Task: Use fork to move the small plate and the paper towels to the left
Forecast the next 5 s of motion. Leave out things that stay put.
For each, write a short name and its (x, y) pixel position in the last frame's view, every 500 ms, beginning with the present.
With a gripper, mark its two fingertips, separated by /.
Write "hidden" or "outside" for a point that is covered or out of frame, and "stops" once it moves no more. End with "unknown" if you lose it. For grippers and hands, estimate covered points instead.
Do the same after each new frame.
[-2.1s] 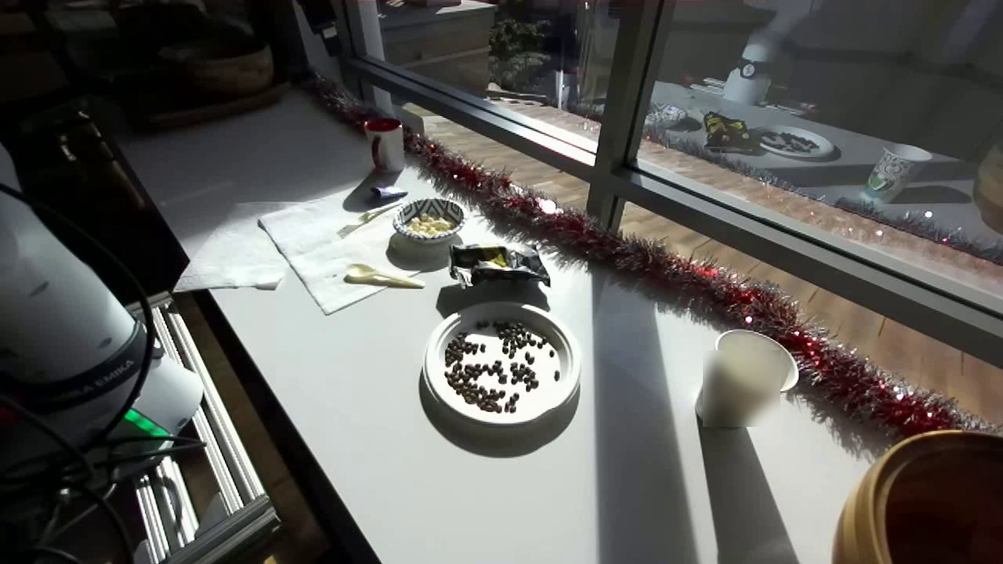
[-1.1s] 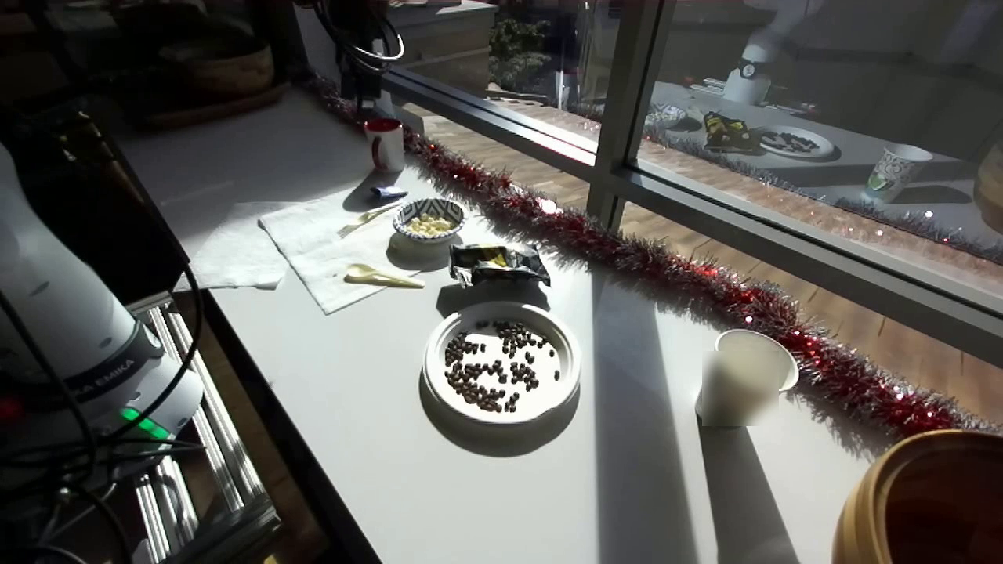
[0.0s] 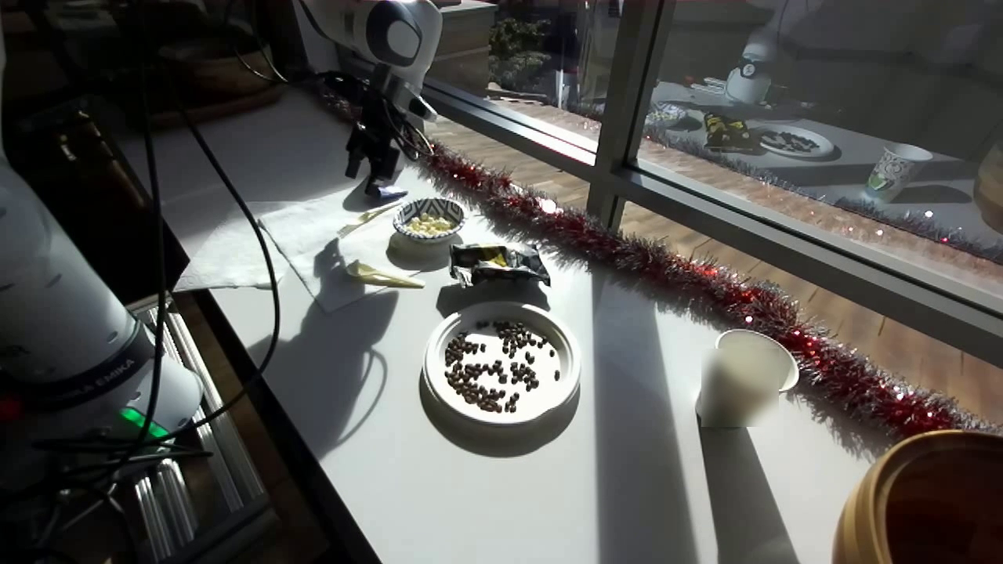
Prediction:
cream plastic fork: (367, 219) (367, 219) (367, 219) (367, 219) (367, 218) (367, 218) (367, 216) (349, 192) (355, 181) (369, 175) (374, 172)
gripper: (370, 195)/(352, 180) (373, 200)/(357, 184) (373, 208)/(355, 191) (377, 215)/(357, 198) (373, 213)/(361, 202) (370, 216)/(362, 209) (367, 214)/(364, 212) (348, 194)/(346, 192) (356, 183)/(356, 181) (370, 176)/(370, 176) (374, 174)/(376, 173)

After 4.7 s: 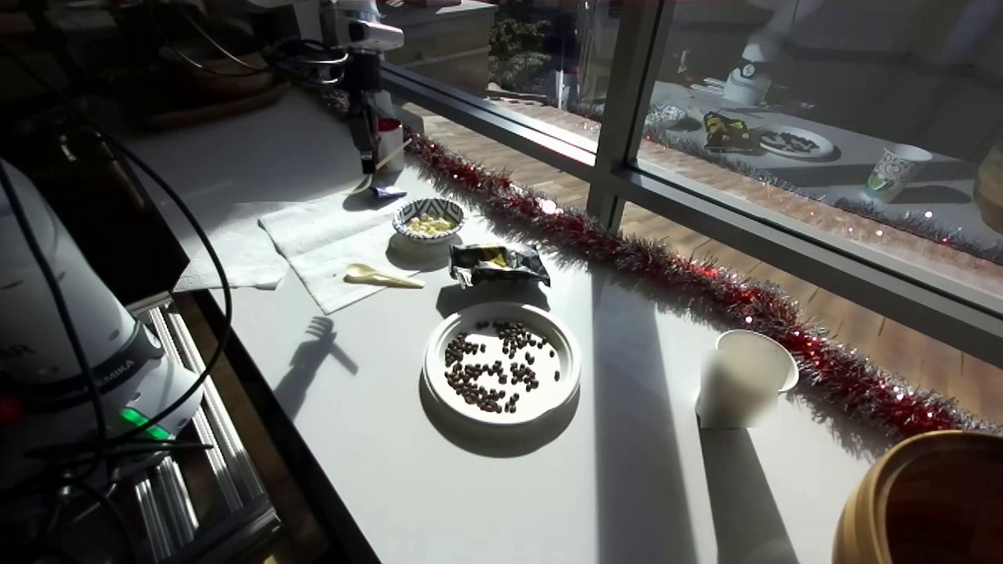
cream plastic fork: (373, 172) (375, 173) (378, 179) (381, 180) (403, 179) (403, 184) (398, 186) (397, 191) (399, 200) (400, 207) (399, 210)
gripper: (373, 173)/(374, 172) (374, 174)/(375, 173) (373, 184)/(376, 184) (372, 188)/(377, 189) (399, 191)/(404, 191) (399, 189)/(403, 189) (395, 191)/(398, 191) (393, 197)/(397, 197) (396, 205)/(399, 204) (398, 210)/(401, 209) (397, 215)/(401, 213)

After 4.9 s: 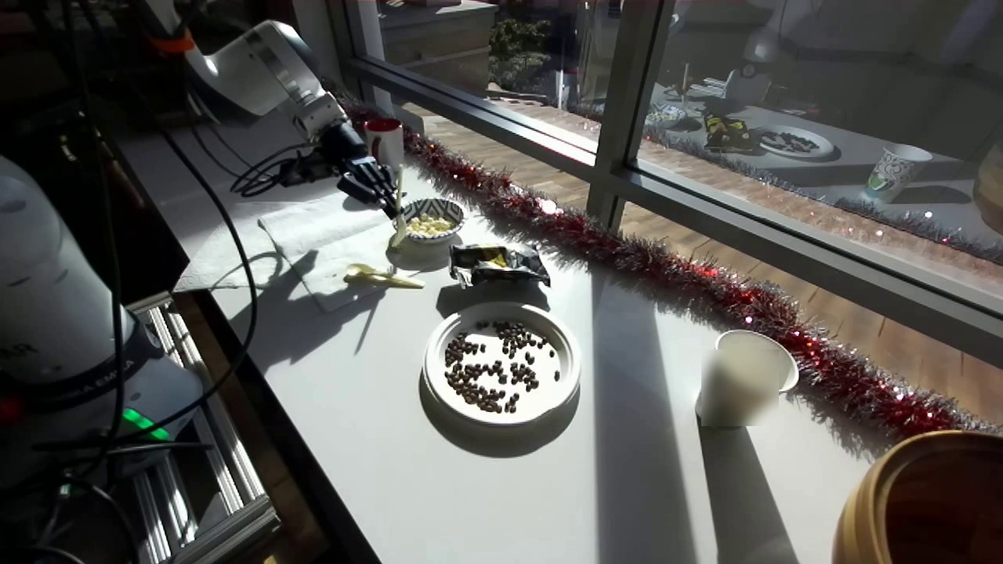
cream plastic fork: (400, 210) (398, 211) (398, 211) (396, 210) (395, 207) (394, 204) (392, 201) (388, 189) (395, 180) (411, 176) (426, 177)
gripper: (397, 214)/(401, 212) (396, 217)/(401, 215) (396, 215)/(401, 213) (394, 213)/(398, 210) (394, 211)/(398, 208) (392, 208)/(395, 206) (390, 203)/(393, 200) (385, 194)/(388, 191) (383, 177)/(386, 173) (407, 174)/(411, 170) (428, 182)/(432, 178)

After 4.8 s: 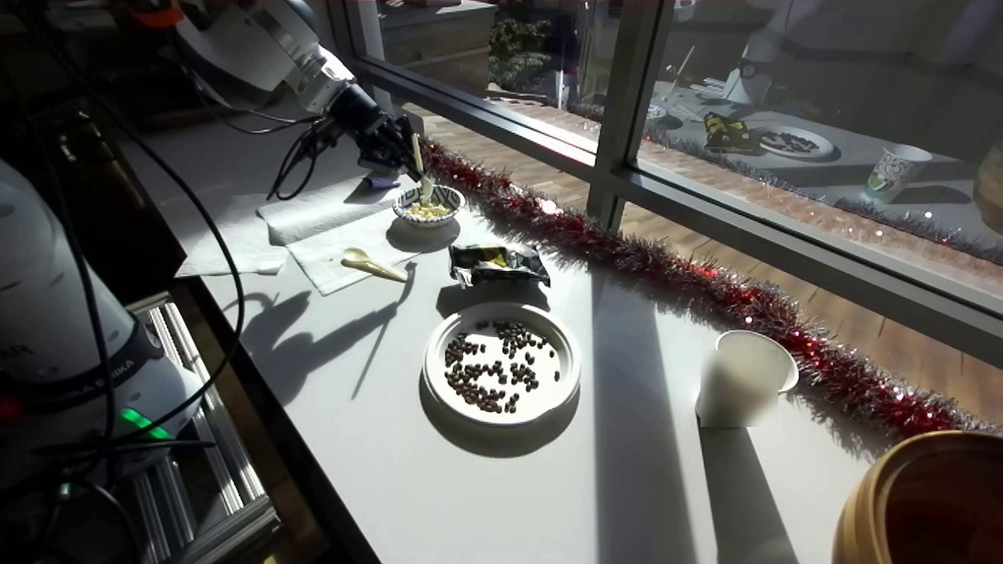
cream plastic fork: (422, 174) (433, 181) (440, 184) (439, 183) (438, 178) (438, 150) (440, 139) (429, 139) (411, 139) (392, 145) (377, 163)
gripper: (420, 177)/(424, 173) (435, 184)/(438, 180) (441, 192)/(444, 188) (438, 188)/(441, 184) (437, 184)/(440, 180) (438, 152)/(441, 149) (440, 144)/(442, 141) (438, 135)/(440, 132) (417, 120)/(418, 117) (393, 139)/(393, 135) (376, 166)/(376, 163)

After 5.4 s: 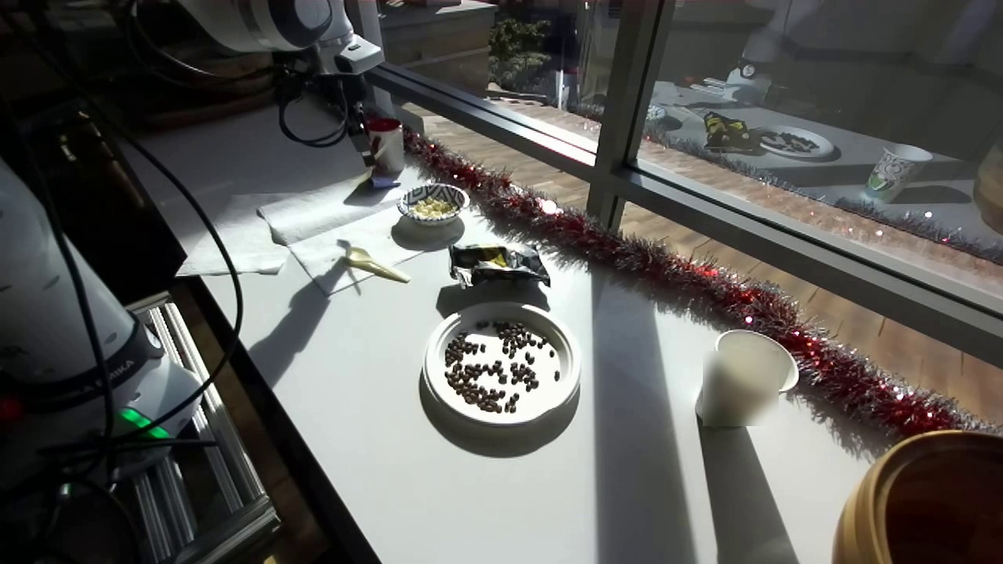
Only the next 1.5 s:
cream plastic fork: (373, 160) (365, 178) (362, 215) (362, 215)
gripper: (372, 164)/(372, 161) (358, 182)/(358, 180) (366, 203)/(364, 197) (367, 154)/(355, 146)

